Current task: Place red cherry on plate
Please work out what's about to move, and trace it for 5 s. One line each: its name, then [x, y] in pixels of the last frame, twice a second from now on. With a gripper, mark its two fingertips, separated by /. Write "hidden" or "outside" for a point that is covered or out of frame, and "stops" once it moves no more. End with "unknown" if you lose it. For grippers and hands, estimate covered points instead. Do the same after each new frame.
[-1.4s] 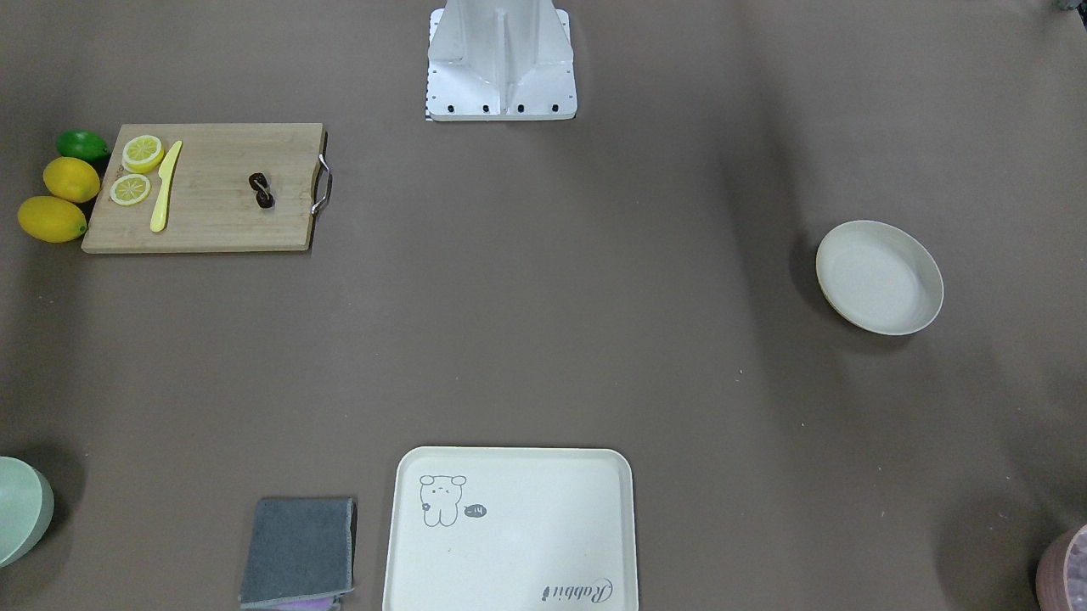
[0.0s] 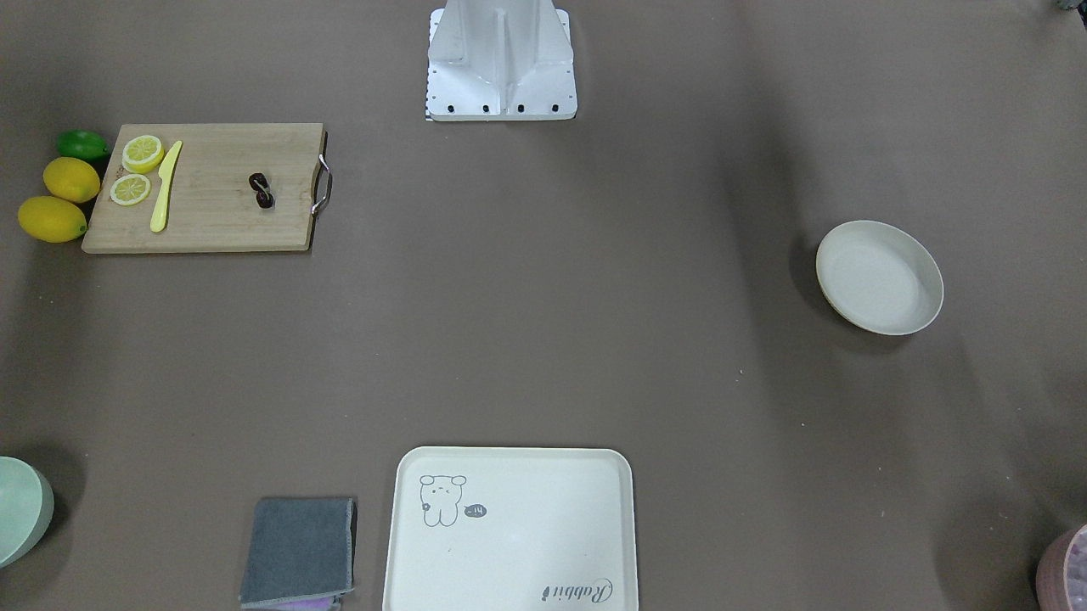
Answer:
round cream plate: [880, 277] [880, 277] [880, 277] [880, 277] [880, 277] [877, 276] [874, 275] [868, 266] [862, 255] [855, 243] [785, 252]
robot's left gripper: outside [1079, 228]/[1026, 209] [1021, 266]/[973, 245] [985, 291]/[939, 269] [964, 294]/[920, 272] [941, 293]/[901, 273] [932, 292]/[902, 276] [930, 284]/[911, 273] [926, 274]/[924, 273] [913, 269]/[910, 268] [880, 256]/[878, 255]

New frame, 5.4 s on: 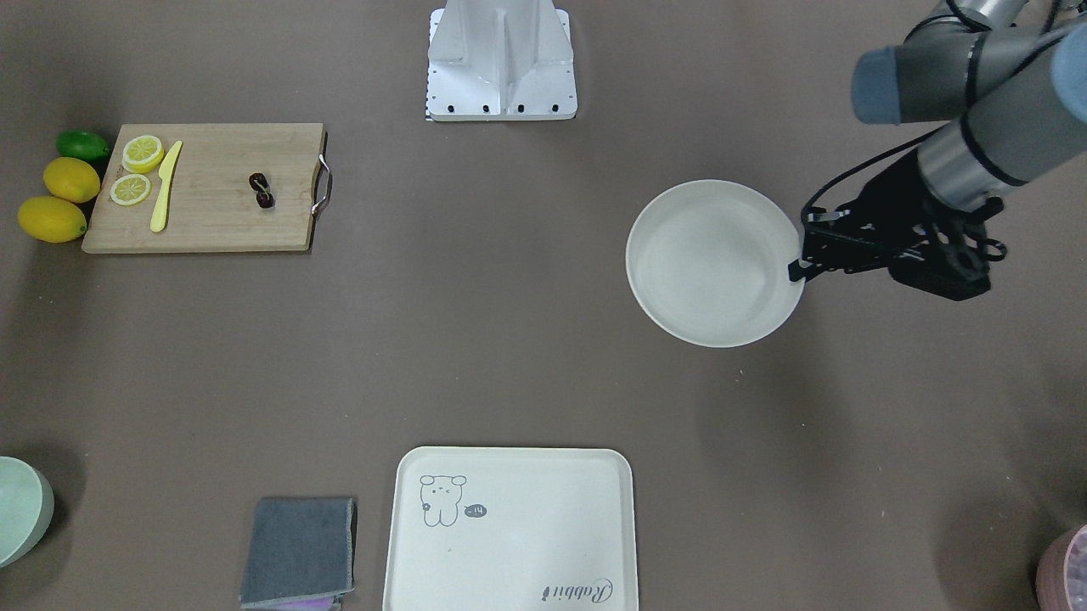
round cream plate: [715, 263] [643, 264] [570, 264] [508, 265] stops
robot's left gripper: [795, 276]/[792, 275] [647, 264]/[644, 263] [583, 249]/[580, 249] [574, 270]/[571, 270] [584, 277]/[564, 274] [662, 293]/[608, 280] [815, 271]/[761, 251] [928, 234]/[876, 209] [954, 228]/[902, 202] stops
robot's right gripper: outside outside outside outside outside outside outside outside [153, 138]/[73, 137] [250, 175]/[179, 169] [263, 210]/[199, 205]

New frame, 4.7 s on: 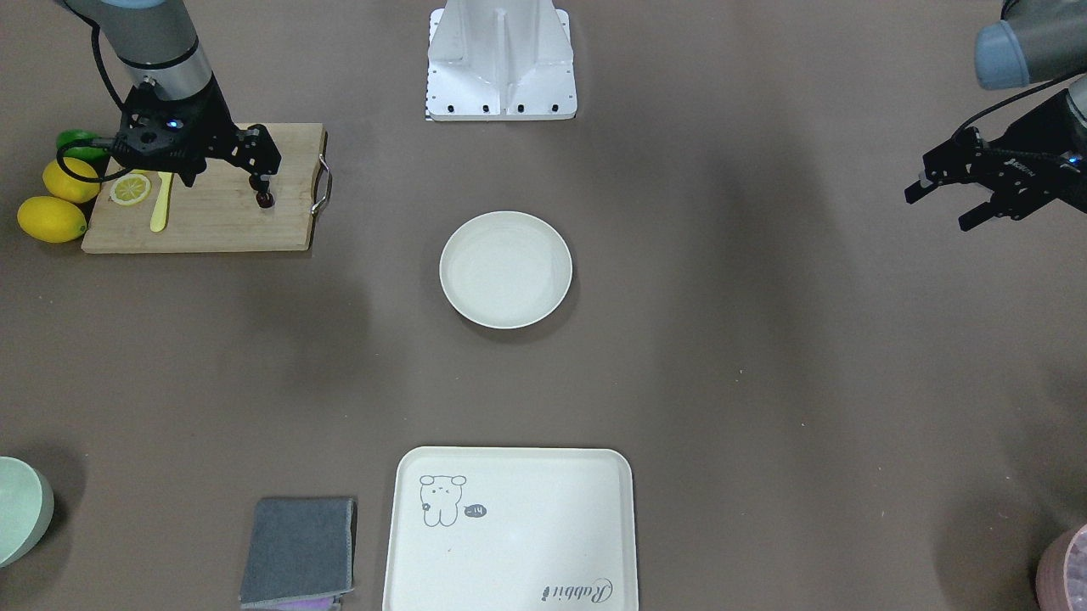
pair of dark red cherries: [262, 190] [262, 190] [262, 190] [262, 190] [262, 190] [262, 190] [263, 190] [266, 188] [243, 186] [200, 184] [201, 188]
robot's right gripper: [262, 192]/[194, 185] [262, 216]/[201, 212] [274, 214]/[217, 209] [275, 208]/[219, 202] [275, 198]/[225, 192] [277, 196]/[237, 191] [277, 196]/[248, 192] [272, 192]/[258, 190] [267, 191]/[253, 189] [214, 188]/[198, 186] [170, 173]/[150, 170]

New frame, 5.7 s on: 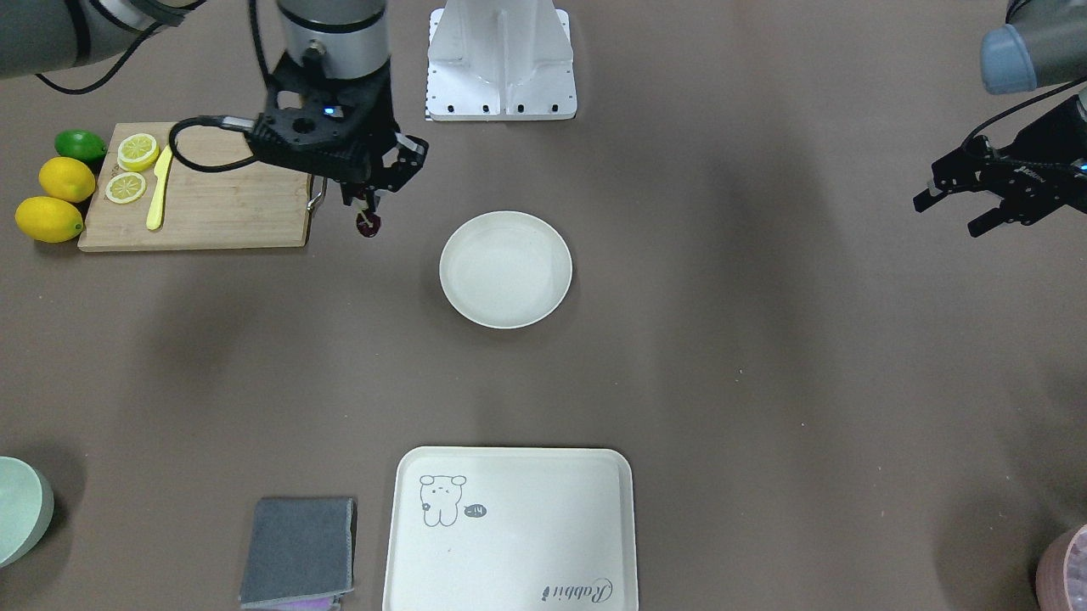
pair of dark red cherries: [367, 214] [430, 236] [493, 258] [517, 270] [525, 278] stops
robot's left gripper: [969, 231]/[917, 208] [972, 231]/[921, 208] [974, 231]/[922, 208] [974, 232]/[922, 209] [973, 232]/[921, 209] [972, 233]/[921, 210] [972, 233]/[921, 211] [967, 234]/[916, 212] [996, 243]/[943, 218] outside/[1080, 212] outside
robot's right gripper: [367, 205]/[347, 201] [486, 228]/[470, 224] [509, 257]/[494, 253] [515, 276]/[500, 273] [534, 280]/[490, 271] [536, 257]/[473, 246] [374, 203]/[293, 195] [115, 200]/[17, 196] outside outside outside

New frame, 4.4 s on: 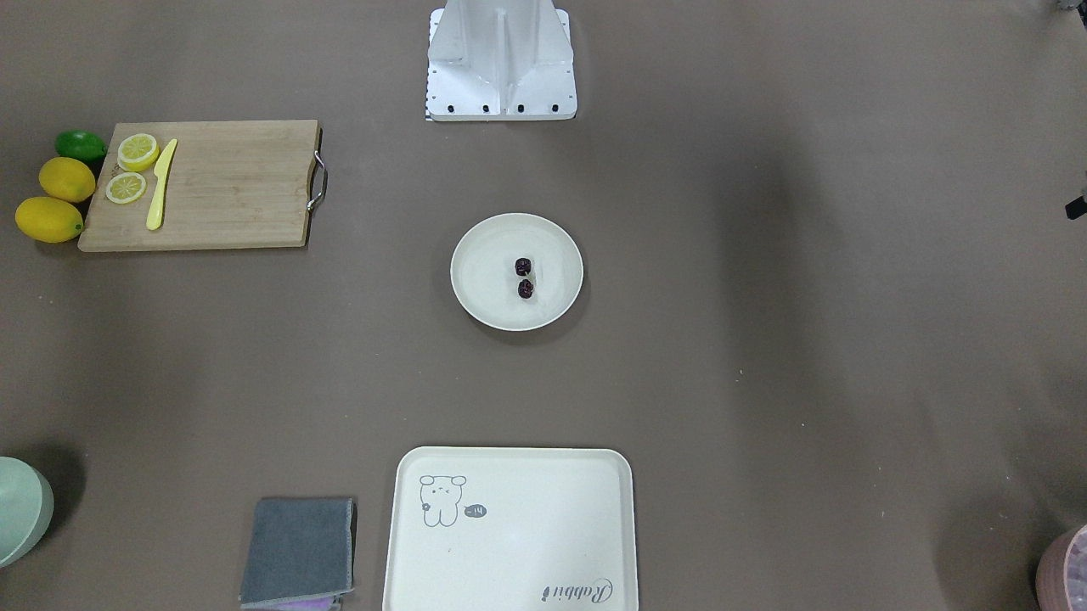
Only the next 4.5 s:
robot's left gripper: outside/[1065, 216] outside outside outside outside outside/[1081, 236] outside/[1069, 264] outside outside outside

